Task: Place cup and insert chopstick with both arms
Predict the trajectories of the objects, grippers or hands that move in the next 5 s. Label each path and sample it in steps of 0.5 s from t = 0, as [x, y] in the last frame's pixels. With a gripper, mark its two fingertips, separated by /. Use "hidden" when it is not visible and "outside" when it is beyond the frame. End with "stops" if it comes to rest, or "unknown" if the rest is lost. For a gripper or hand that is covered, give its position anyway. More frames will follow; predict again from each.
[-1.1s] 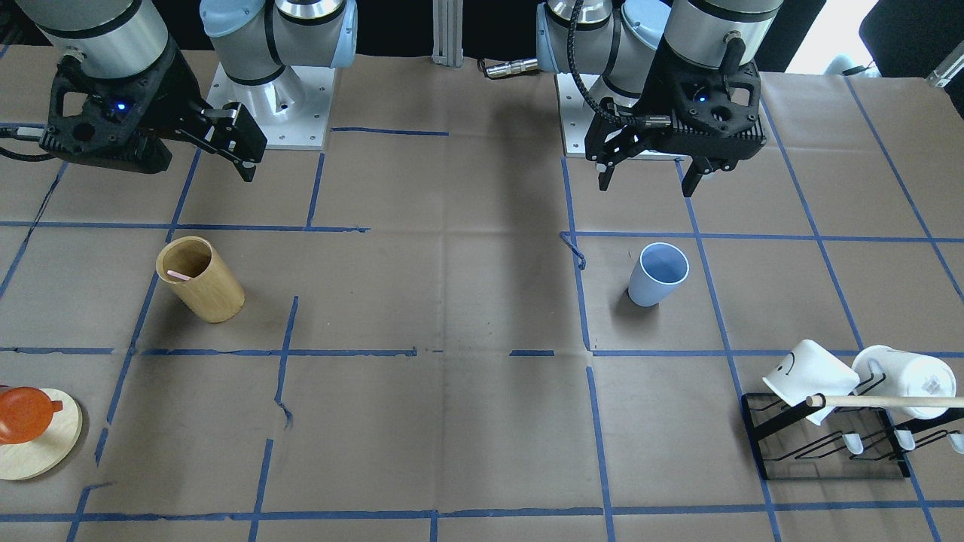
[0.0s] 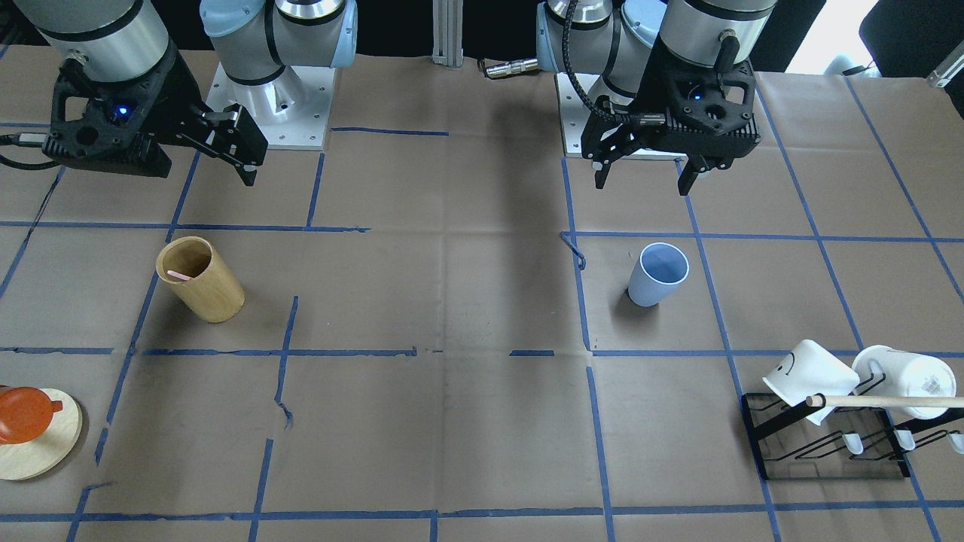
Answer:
light blue cup: [658, 274] [658, 274] [658, 274] [658, 274] [658, 274] [653, 276] [596, 296] [512, 315] [463, 325] [442, 329] [441, 329]
pink chopstick: [193, 283] [193, 283] [193, 283] [193, 283] [193, 283] [190, 280] [164, 243] [167, 213] [191, 213] [210, 222] [223, 238]
robot's left gripper: [675, 190]/[600, 183] [665, 193]/[597, 188] [666, 221]/[608, 220] [664, 245]/[612, 245] [652, 268]/[614, 267] [633, 273]/[630, 273] [595, 285]/[592, 285] [466, 311]/[463, 311] [426, 320]/[423, 320] [439, 324]/[408, 326] [496, 290]/[433, 290]
robot's right gripper: [242, 188]/[162, 185] [186, 221]/[106, 228] [198, 263]/[125, 271] [208, 271]/[140, 278] [196, 277]/[155, 281] [169, 281]/[165, 281] [135, 253]/[129, 253] [135, 204]/[129, 205] [159, 219]/[154, 219] [168, 225]/[162, 225] [177, 246]/[172, 246]

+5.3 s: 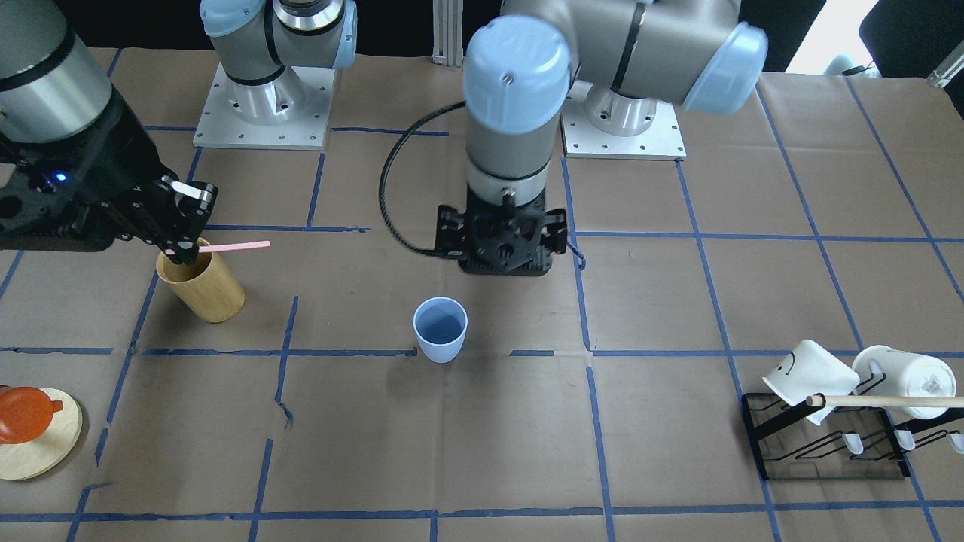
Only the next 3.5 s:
pink chopstick: [230, 247] hidden hidden hidden hidden [429, 342] stops
robot's left gripper: [551, 247]/[481, 243] [635, 199]/[561, 190] [686, 184]/[612, 176] [686, 173]/[614, 171] [685, 166]/[613, 166] stops
robot's right gripper: [204, 267]/[199, 267] [317, 322]/[311, 321] [415, 343]/[410, 342] [421, 355]/[416, 354] [432, 368]/[406, 364] [399, 324]/[322, 314] [279, 238]/[195, 234] [253, 209]/[173, 204]

